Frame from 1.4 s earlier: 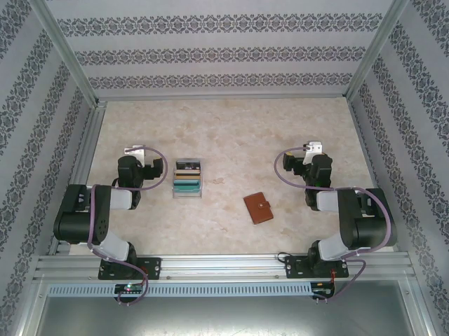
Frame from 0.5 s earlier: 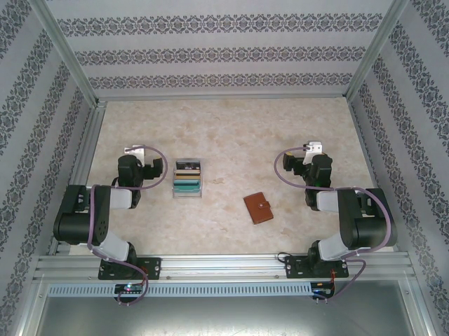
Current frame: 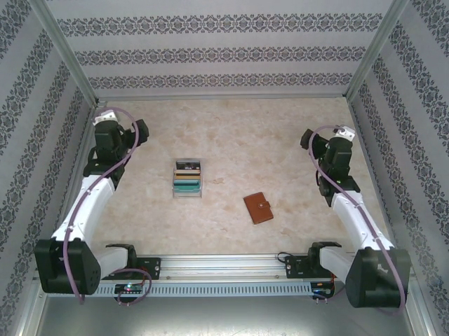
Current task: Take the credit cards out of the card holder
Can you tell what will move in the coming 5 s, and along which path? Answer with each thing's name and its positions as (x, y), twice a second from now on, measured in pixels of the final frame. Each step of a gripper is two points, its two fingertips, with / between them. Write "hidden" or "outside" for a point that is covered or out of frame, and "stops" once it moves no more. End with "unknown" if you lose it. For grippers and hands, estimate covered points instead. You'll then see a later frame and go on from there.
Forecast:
brown leather card holder: (258, 208) (254, 206) (251, 204) (247, 202) (246, 201) (245, 200) (240, 201) (235, 203) (234, 204) (234, 204) (230, 202)
robot's left gripper: (115, 134)/(140, 124) (144, 173)/(164, 162) (143, 180)/(165, 169) (147, 181)/(169, 172) (149, 182)/(171, 173) (151, 182)/(172, 174) (182, 188)/(187, 186) (215, 200)/(216, 199) (230, 198)/(230, 198) (229, 198)/(229, 197) (207, 183)/(222, 177)
robot's right gripper: (311, 132)/(333, 144) (267, 176)/(290, 182) (250, 214)/(273, 217) (240, 202)/(261, 202) (244, 201)/(255, 199) (248, 200)/(250, 200) (244, 200)/(244, 200) (238, 204)/(239, 204) (237, 204)/(238, 204) (251, 202)/(251, 202) (240, 192)/(240, 192)

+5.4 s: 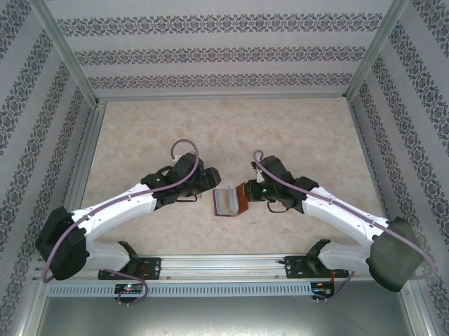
brown leather card holder: (231, 201) (242, 201) (241, 201) (237, 201) (232, 201) stops
robot's left gripper: (200, 184)/(216, 178) (213, 197)/(225, 194) (221, 186)/(233, 183) (224, 192)/(234, 191) (221, 186)/(231, 184) (223, 196)/(230, 195) (223, 199)/(231, 198) (220, 197)/(229, 195) (221, 200)/(228, 199) stops
robot's right gripper: (246, 190)/(246, 190) (258, 199)/(258, 199) (247, 192)/(248, 192) (251, 194)/(251, 194) (239, 189)/(240, 189) (248, 194)/(249, 194) (247, 201)/(252, 201) (248, 203)/(252, 203) (247, 197)/(256, 197) (238, 192)/(253, 192) (241, 196)/(254, 196)

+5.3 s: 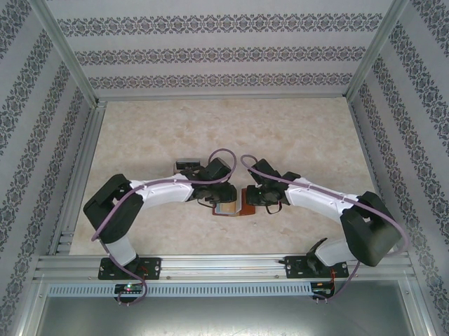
robot's left gripper: (227, 198)/(234, 198) (238, 202)/(240, 202) (232, 197)/(235, 197) (219, 202)/(222, 202) (201, 198)/(205, 198) (187, 197)/(193, 196) (194, 201)/(199, 200) (215, 202)/(218, 201) (216, 205)/(223, 204) (220, 205)/(226, 204) (225, 202)/(232, 202)
robot's right gripper: (250, 199)/(256, 199) (252, 197)/(258, 197) (250, 192)/(255, 192) (236, 187)/(241, 188) (217, 190)/(223, 190) (214, 197)/(220, 197) (237, 199)/(242, 198) (241, 202)/(244, 202) (242, 203)/(245, 203) stops

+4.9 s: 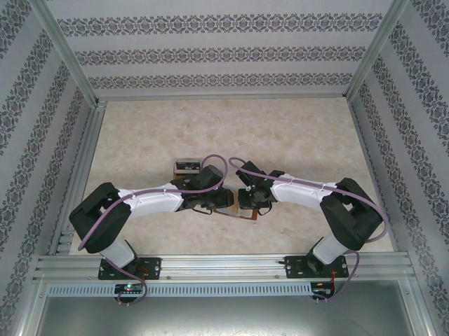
robot's left gripper: (224, 202)/(232, 201) (225, 201)/(230, 201) (224, 202)/(230, 202) (225, 200)/(232, 199) (234, 200)/(241, 199) (235, 199)/(242, 198) (244, 197)/(251, 197) (235, 196)/(241, 195) (225, 200)/(230, 199) stops
robot's right gripper: (243, 205)/(247, 205) (244, 200)/(254, 201) (253, 204)/(261, 204) (255, 206)/(261, 206) (253, 205)/(259, 205) (253, 204)/(259, 205) (256, 202)/(263, 204) (262, 194)/(269, 196) (244, 197)/(249, 198) (241, 202)/(245, 203) (241, 201)/(245, 202)

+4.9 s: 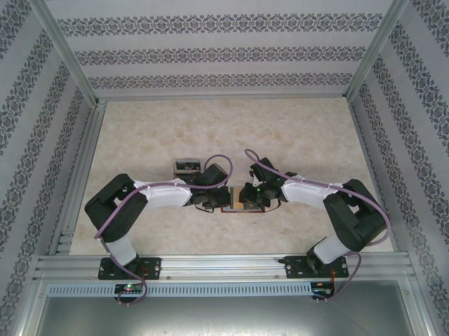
gold credit card with black stripe: (237, 198) (238, 197) (238, 197) (238, 197) (238, 197) (238, 197) (249, 195) (255, 192) (239, 174) (210, 167) (192, 168)
robot's left gripper: (226, 203)/(228, 202) (226, 203)/(228, 202) (225, 202)/(227, 202) (226, 202)/(226, 202) (226, 202)/(226, 202) (226, 202)/(226, 202) (226, 202)/(226, 202) (223, 201)/(229, 200) (190, 174)/(214, 167) (136, 178)/(160, 164) (119, 190)/(143, 174)
robot's right gripper: (241, 201)/(245, 202) (244, 200)/(244, 200) (250, 199)/(251, 199) (241, 193)/(247, 195) (240, 197)/(245, 198) (242, 197)/(242, 197) (254, 196)/(254, 196) (258, 191)/(259, 191) (247, 175)/(248, 175) (217, 165)/(217, 164) (192, 167)/(192, 167)

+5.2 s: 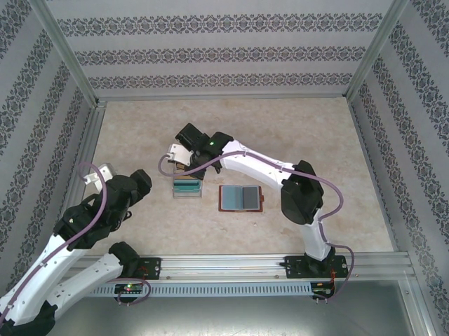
robot's left gripper: (118, 192)/(142, 176) (117, 194)/(142, 178) (117, 195)/(141, 179) (117, 196)/(141, 180) (122, 196)/(146, 181) (171, 185)/(190, 178) (216, 188)/(220, 187) (219, 200)/(222, 200) (220, 203)/(222, 202) (221, 202)/(223, 202) (219, 196)/(221, 196)
robot's right gripper: (191, 168)/(191, 167) (189, 171)/(189, 170) (190, 176)/(190, 175) (190, 178)/(192, 172) (193, 173)/(196, 167) (234, 168)/(241, 165) (254, 195)/(263, 195) (250, 199)/(259, 201) (246, 198)/(254, 202) (236, 192)/(243, 196) (231, 191)/(239, 195)

